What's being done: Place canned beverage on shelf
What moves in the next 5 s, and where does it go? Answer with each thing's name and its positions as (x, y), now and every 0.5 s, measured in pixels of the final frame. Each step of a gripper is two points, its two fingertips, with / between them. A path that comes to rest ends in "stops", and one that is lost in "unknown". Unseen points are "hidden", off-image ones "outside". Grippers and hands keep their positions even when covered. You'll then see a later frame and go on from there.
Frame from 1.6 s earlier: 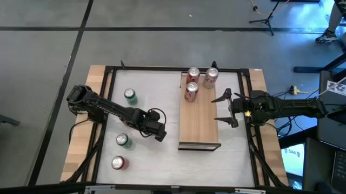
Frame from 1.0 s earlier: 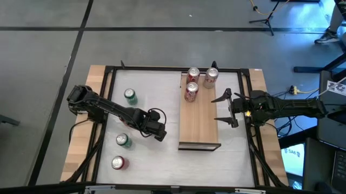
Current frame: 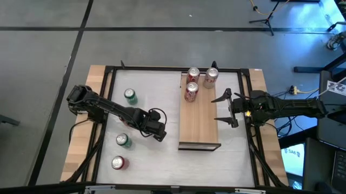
silver Diet Coke can: hidden hidden hidden (169, 119) (177, 113) (185, 108) (190, 110) (193, 114) stops
robot's left gripper: (151, 128)/(160, 133) (154, 125)/(159, 133) (161, 119)/(166, 128) (164, 111)/(168, 119) (173, 103)/(177, 111) (179, 99)/(183, 109) (185, 102)/(187, 113) (190, 107)/(190, 118) stops
robot's right gripper: (214, 118)/(211, 102) (214, 118)/(211, 102) (214, 118)/(211, 102) (214, 118)/(211, 102) (214, 119)/(211, 103) (216, 117)/(212, 102) (218, 114)/(212, 100) (211, 113)/(206, 100) (203, 121)/(197, 107) (197, 123)/(192, 109) (195, 124)/(190, 110)

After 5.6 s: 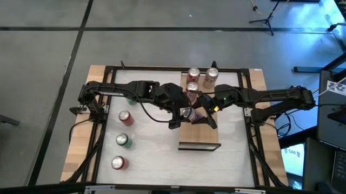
silver Diet Coke can: (193, 115) (193, 115) (201, 111) (209, 106) (215, 102) (215, 96) (213, 90) (210, 91) stops
robot's left gripper: (190, 107)/(190, 119) (191, 106)/(191, 119) (190, 103)/(191, 119) (180, 98)/(181, 114) (176, 106)/(177, 122) (174, 113)/(175, 127) (178, 112)/(179, 125) (179, 109)/(180, 122) stops
robot's right gripper: (192, 122)/(188, 112) (192, 123)/(188, 112) (194, 121)/(191, 110) (209, 114)/(205, 101) (216, 107)/(214, 95) (210, 100)/(212, 88) (209, 94)/(212, 85) (206, 96)/(209, 86) stops

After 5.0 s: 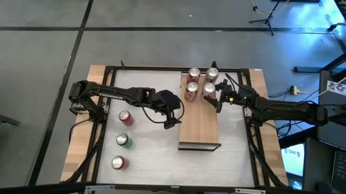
robot's left gripper: (180, 108)/(181, 122) (180, 108)/(181, 122) (180, 108)/(181, 122) (180, 108)/(181, 122) (180, 108)/(181, 122) (180, 108)/(182, 122) (182, 108)/(183, 121) (182, 108)/(183, 121) (182, 107)/(183, 121) (181, 106)/(183, 120) (177, 99)/(178, 114)
robot's right gripper: (204, 97)/(207, 87) (204, 98)/(207, 86) (205, 97)/(209, 85) (211, 98)/(214, 86) (216, 98)/(219, 85) (221, 85)/(229, 75) (221, 79)/(233, 71) (218, 80)/(230, 72) (216, 82)/(227, 74) (219, 80)/(231, 72) (218, 84)/(228, 73)

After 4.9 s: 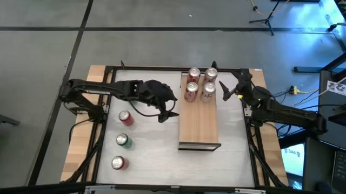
robot's left gripper: (178, 101)/(179, 114) (174, 92)/(177, 107) (170, 83)/(176, 97) (157, 75)/(166, 85) (144, 77)/(154, 87) (136, 79)/(147, 88) (129, 87)/(139, 96) (127, 88)/(137, 97) (126, 87)/(136, 96) (126, 87)/(136, 96) (127, 95)/(136, 103)
robot's right gripper: (220, 81)/(230, 72) (217, 89)/(224, 77) (223, 89)/(231, 75) (220, 102)/(222, 86) (221, 114)/(218, 98) (222, 117)/(217, 101) stops

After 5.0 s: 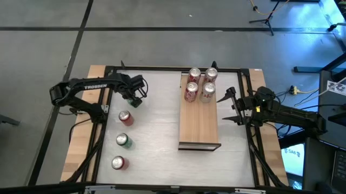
green soda can: (131, 97) (132, 97) (133, 97) (137, 93) (146, 91) (157, 99) (169, 107) (178, 108) (188, 109) (195, 110) (196, 110)
robot's left gripper: (127, 95)/(136, 103) (129, 95)/(138, 102) (130, 96)/(137, 101) (134, 92)/(141, 98) (141, 85)/(148, 91) (152, 93)/(159, 100) (164, 102)/(170, 109) (182, 107)/(186, 115) (187, 102)/(192, 111) (191, 105)/(196, 114) (191, 105)/(196, 114)
robot's right gripper: (222, 118)/(217, 102) (222, 118)/(216, 102) (222, 119)/(216, 103) (220, 115)/(215, 100) (218, 108)/(216, 94) (218, 102)/(216, 88) (209, 100)/(207, 86) (207, 102)/(204, 88) (209, 106)/(204, 92) (210, 109)/(204, 96) (209, 111)/(206, 96)

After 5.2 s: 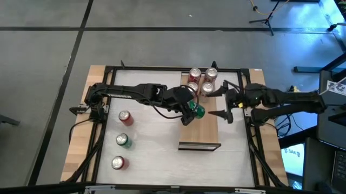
green soda can: (196, 109) (197, 112) (198, 114) (200, 112) (201, 111) (202, 111) (202, 111) (205, 110) (208, 108) stops
robot's left gripper: (191, 104)/(196, 113) (192, 106)/(197, 116) (193, 108)/(198, 118) (193, 107)/(198, 118) (195, 106)/(200, 117) (196, 107)/(200, 118) (196, 106)/(200, 117) (195, 105)/(199, 119) (187, 104)/(190, 119) (193, 108)/(197, 123) (190, 96)/(198, 108)
robot's right gripper: (208, 112)/(207, 97) (199, 120)/(199, 104) (193, 123)/(193, 107) (194, 121)/(194, 109) (199, 119)/(199, 107) (199, 119)/(199, 107) (199, 119)/(199, 107) (201, 119)/(200, 107) (208, 114)/(208, 102) (209, 115)/(209, 104) (207, 117)/(208, 106)

